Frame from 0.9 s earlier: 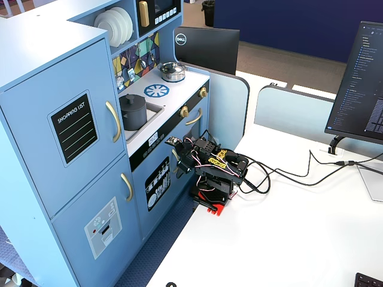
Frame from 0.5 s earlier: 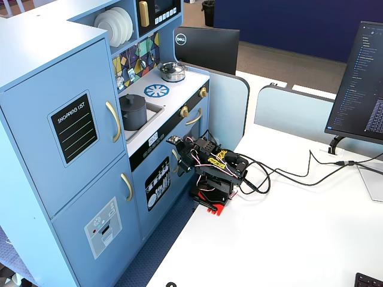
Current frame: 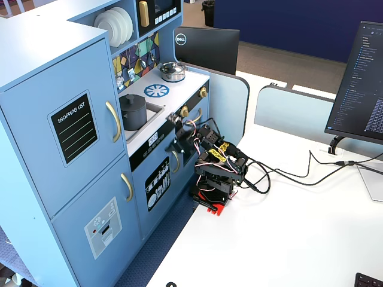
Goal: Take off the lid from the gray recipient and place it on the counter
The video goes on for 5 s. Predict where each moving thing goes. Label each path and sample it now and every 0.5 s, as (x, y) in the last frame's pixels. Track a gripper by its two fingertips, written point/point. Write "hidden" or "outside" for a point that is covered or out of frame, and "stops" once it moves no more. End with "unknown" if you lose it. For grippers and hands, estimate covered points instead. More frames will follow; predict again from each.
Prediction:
gray pot lid: (132, 102) (132, 102) (132, 102) (132, 102) (132, 102) (132, 102) (131, 102) (133, 95) (156, 85) (169, 88) (168, 95)
black robot gripper: (166, 151)/(168, 148) (152, 123)/(155, 119) (140, 108)/(146, 102) (132, 106)/(143, 99) (126, 107)/(137, 99) (123, 106)/(131, 98) (123, 103)/(128, 97) (127, 94)/(130, 90) (151, 83)/(155, 81) (165, 86)/(170, 85) (164, 93)/(169, 92)

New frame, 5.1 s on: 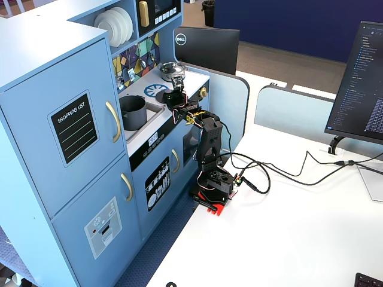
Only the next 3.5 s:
black robot gripper: (164, 94)/(169, 93) (163, 95)/(174, 92) (162, 102)/(171, 98) (161, 110)/(168, 104) (159, 117)/(166, 111) (172, 166)/(174, 162) (179, 178)/(180, 175) (178, 176)/(179, 174)

